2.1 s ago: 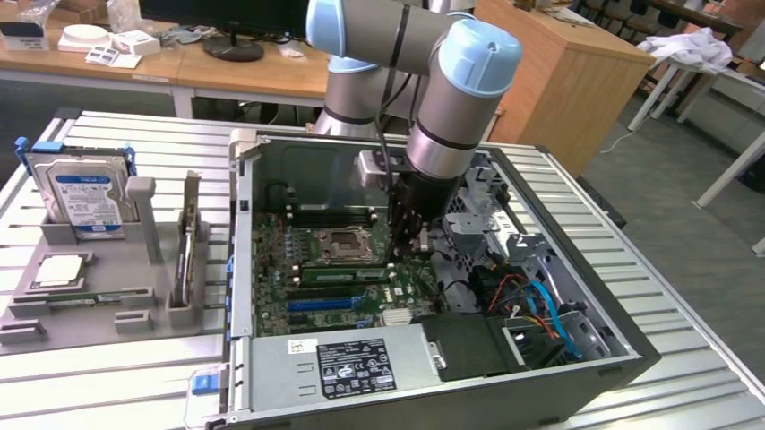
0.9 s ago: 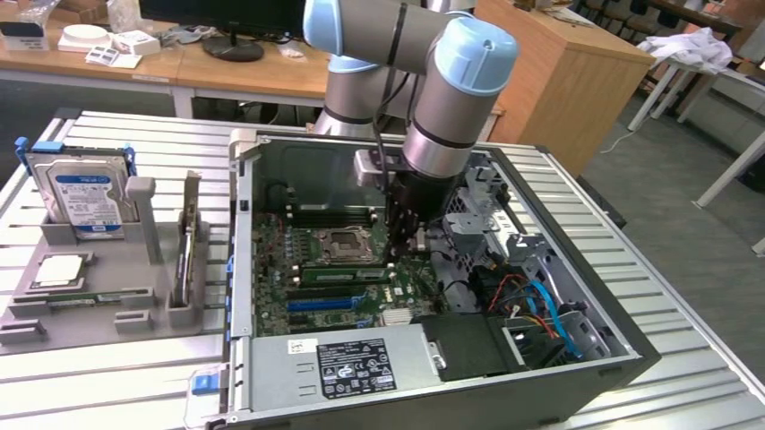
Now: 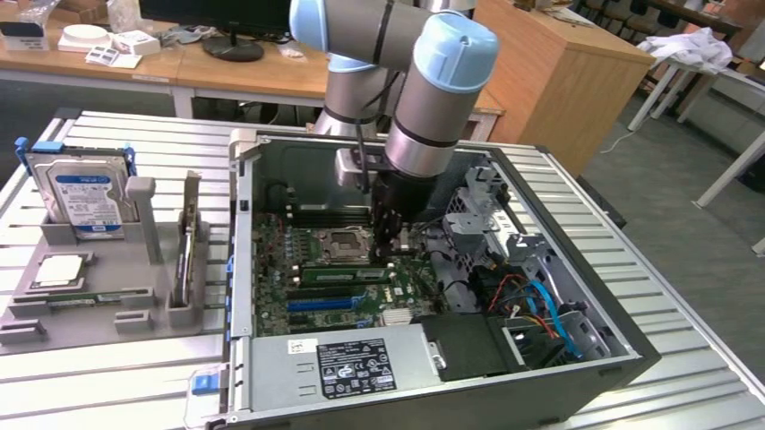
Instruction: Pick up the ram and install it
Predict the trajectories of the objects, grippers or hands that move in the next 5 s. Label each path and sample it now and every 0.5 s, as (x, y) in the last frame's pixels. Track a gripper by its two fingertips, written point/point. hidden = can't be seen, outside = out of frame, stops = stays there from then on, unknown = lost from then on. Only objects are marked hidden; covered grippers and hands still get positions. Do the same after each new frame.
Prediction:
black robot gripper: (375, 263)/(375, 259) (368, 263)/(368, 260) (361, 263)/(361, 260) (353, 264)/(353, 260) (347, 264)/(347, 260) (338, 264)/(338, 260) (335, 264)/(335, 260) stops

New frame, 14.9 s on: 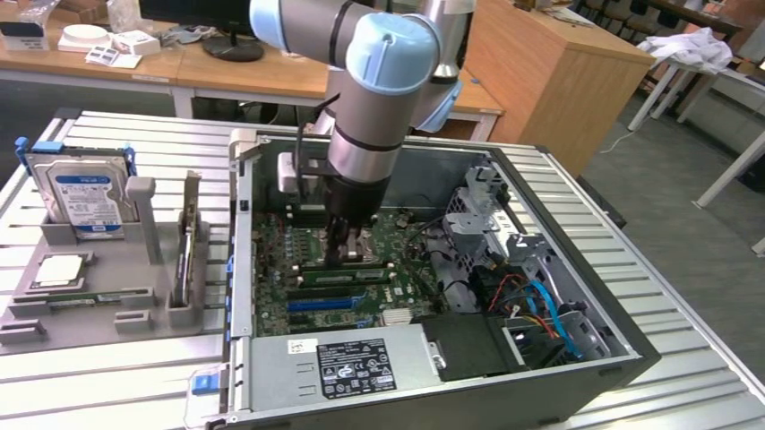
black robot gripper: (332, 268)/(332, 264) (334, 262)/(334, 258) (335, 255)/(335, 252) (337, 249)/(337, 245) (339, 243)/(339, 239) (340, 237)/(340, 233) (341, 232)/(341, 228) (343, 226)/(343, 223) (344, 221)/(344, 217) (349, 219)/(349, 215) (356, 219)/(356, 215)

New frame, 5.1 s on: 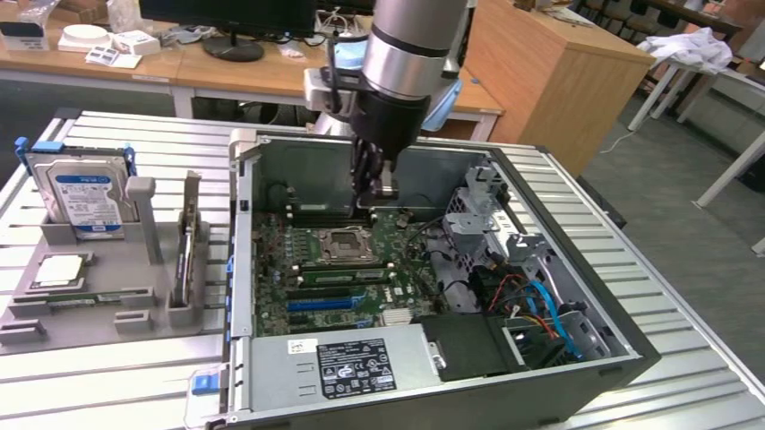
black robot gripper: (357, 219)/(357, 215) (368, 219)/(368, 215) (374, 219)/(374, 215) stops

